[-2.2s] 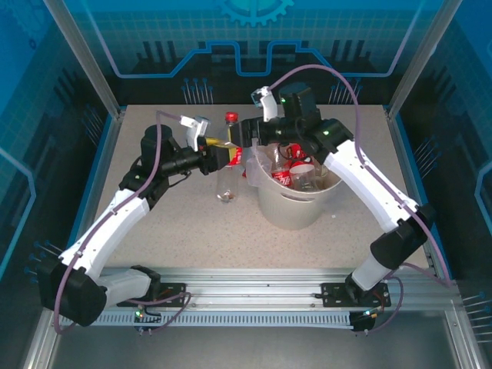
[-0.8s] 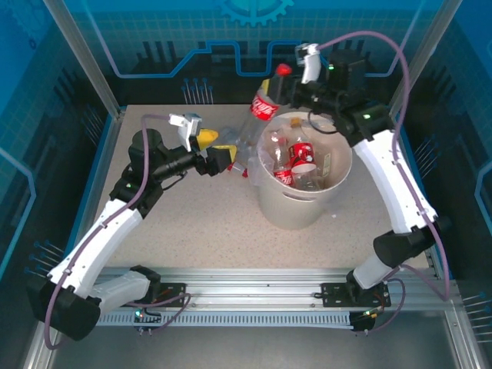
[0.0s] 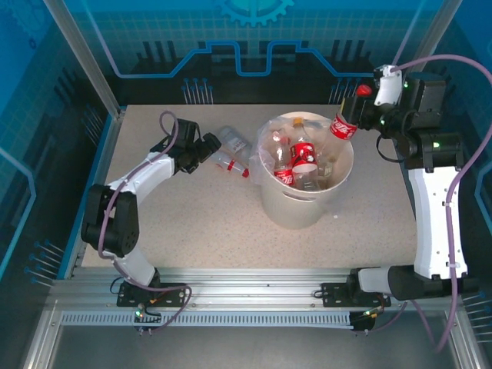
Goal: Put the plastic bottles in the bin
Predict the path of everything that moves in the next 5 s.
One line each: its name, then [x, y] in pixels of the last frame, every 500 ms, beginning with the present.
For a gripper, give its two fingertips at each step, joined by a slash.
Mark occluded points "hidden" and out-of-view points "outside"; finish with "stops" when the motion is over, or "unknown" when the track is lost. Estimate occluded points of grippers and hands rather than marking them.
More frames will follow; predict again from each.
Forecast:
Coca-Cola bottle with red cap: [338, 136] [335, 159] [321, 166] [321, 178] stops
small clear bottle with red stripe and red cap: [225, 161] [225, 161] [225, 161] [223, 162] [221, 163] [220, 164] [216, 148] [220, 134] [226, 141] [228, 142] [251, 117]
robot's left gripper: [198, 161]/[216, 146] [203, 163]/[220, 147] [206, 168]/[221, 154] [208, 167]/[220, 154] [209, 166]/[219, 155] [206, 165]/[215, 156] [203, 145]/[213, 137] [211, 125]/[222, 131] [220, 131]/[229, 140] [221, 132]/[230, 141] [211, 126]/[228, 144]
robot's right gripper: [345, 103]/[358, 104] [336, 135]/[348, 135] [316, 143]/[326, 142] [319, 130]/[338, 127] [322, 140]/[330, 140] [320, 136]/[333, 135] [305, 127]/[318, 126] [266, 123]/[281, 120] [222, 127]/[237, 121] [217, 125]/[226, 121] [224, 106]/[233, 102]

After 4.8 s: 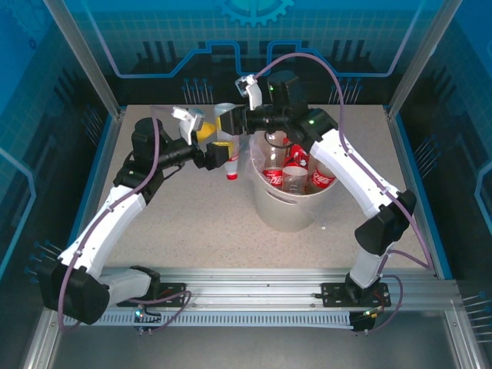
small clear bottle with red stripe and red cap: [228, 140] [277, 91] [353, 94] [342, 114] [331, 134] [324, 155] [325, 163] [322, 166] stops
robot's left gripper: [216, 128]/[233, 145] [218, 129]/[233, 142] [252, 135]/[268, 144] [255, 140]/[269, 147] [255, 141]/[269, 147] [256, 141]/[269, 146] [256, 141]/[269, 146] [256, 141]/[269, 146] [253, 141]/[273, 150] [205, 121]/[227, 113] [211, 142]/[229, 126]
robot's right gripper: [218, 122]/[227, 119] [272, 71]/[283, 69] [354, 73]/[367, 73] [344, 93]/[355, 96] [329, 113]/[339, 115] [317, 134]/[333, 134] [325, 114]/[334, 112] [311, 146]/[317, 146] [315, 123]/[327, 121] [317, 123]/[332, 121] [329, 131]/[350, 131]

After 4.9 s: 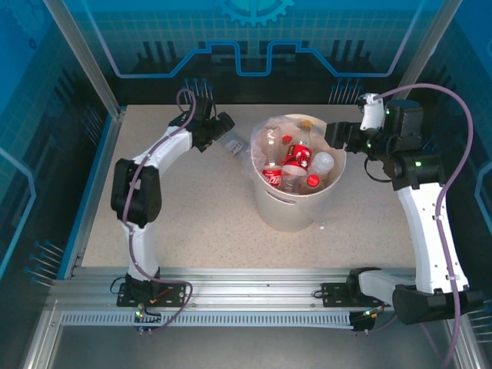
large clear bottle with white label: [237, 148] [237, 148] [237, 149] [221, 143] [233, 134] [252, 123] [268, 118] [274, 136] [280, 154] [281, 160] [280, 163]
robot's left gripper: [209, 142]/[228, 126] [217, 149]/[231, 134] [222, 149]/[230, 139] [202, 140]/[209, 131] [181, 104]/[190, 96] [189, 78]/[196, 73] [264, 96]/[271, 94] [269, 116]/[282, 115] [265, 114]/[281, 112] [239, 131]/[253, 126] [240, 142]/[255, 136]
robot's right gripper: [328, 128]/[349, 128] [334, 135]/[355, 135] [338, 136]/[360, 137] [334, 132]/[355, 132] [328, 117]/[349, 114] [316, 120]/[336, 116] [318, 121]/[338, 117] [317, 123]/[338, 119] [295, 125]/[314, 120] [290, 127]/[309, 121] [291, 145]/[310, 136]

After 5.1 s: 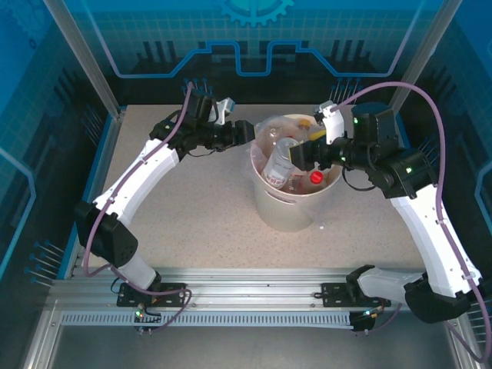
large clear bottle with white label: [280, 165] [279, 158] [268, 155] [269, 156] [270, 156] [273, 154] [271, 153] [265, 157] stops
robot's left gripper: [240, 141]/[255, 136] [240, 142]/[255, 137] [242, 142]/[256, 136] [242, 141]/[256, 136] [242, 141]/[256, 135] [242, 141]/[256, 135] [241, 135]/[257, 128] [179, 125]/[204, 117] [141, 179]/[169, 172] [149, 175]/[175, 170] [155, 177]/[181, 174]
robot's right gripper: [290, 150]/[310, 139] [293, 129]/[313, 122] [301, 114]/[321, 110] [267, 138]/[285, 123] [267, 137]/[286, 127] [278, 135]/[297, 128] [283, 124]/[303, 117] [353, 127]/[380, 129] [364, 178]/[391, 190] [342, 179]/[368, 187] [334, 172]/[361, 176]

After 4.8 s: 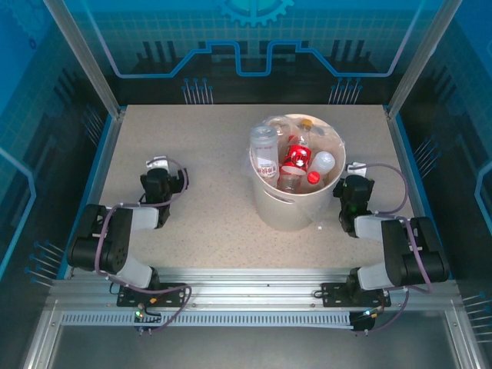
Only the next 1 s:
robot's right gripper: [335, 174]/[362, 178] [328, 174]/[355, 175] [325, 170]/[351, 169]

